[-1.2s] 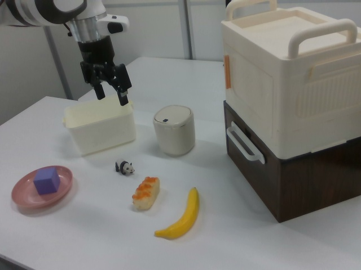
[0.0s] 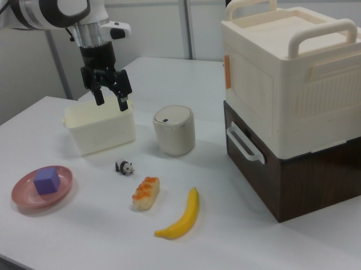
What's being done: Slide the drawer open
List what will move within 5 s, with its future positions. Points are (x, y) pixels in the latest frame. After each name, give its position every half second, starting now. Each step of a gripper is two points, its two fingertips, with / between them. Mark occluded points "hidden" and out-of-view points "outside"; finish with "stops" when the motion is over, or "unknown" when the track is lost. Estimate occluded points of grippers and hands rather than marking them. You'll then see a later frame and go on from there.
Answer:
gripper: (124, 110)/(102, 105) (126, 111)/(105, 106) (126, 110)/(105, 105) (127, 110)/(104, 106) (163, 113)/(133, 116) (207, 123)/(178, 132) (231, 133)/(204, 147) (237, 138)/(214, 152) (237, 139)/(220, 150) (239, 141)/(224, 151) (237, 144)/(233, 147)

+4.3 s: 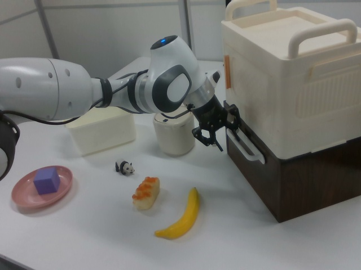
wooden drawer with white handle: (271, 139) (269, 139) (268, 140) (263, 141) (245, 147) (235, 151) stops
gripper: (238, 139)/(223, 149) (238, 143)/(231, 148) (237, 144)/(233, 147) (235, 145)/(232, 147) (217, 151)/(214, 153) (200, 155)/(197, 158) (202, 153)/(194, 158) (205, 147)/(189, 158) (204, 143)/(187, 155) (185, 137)/(164, 147) (148, 126)/(123, 128)

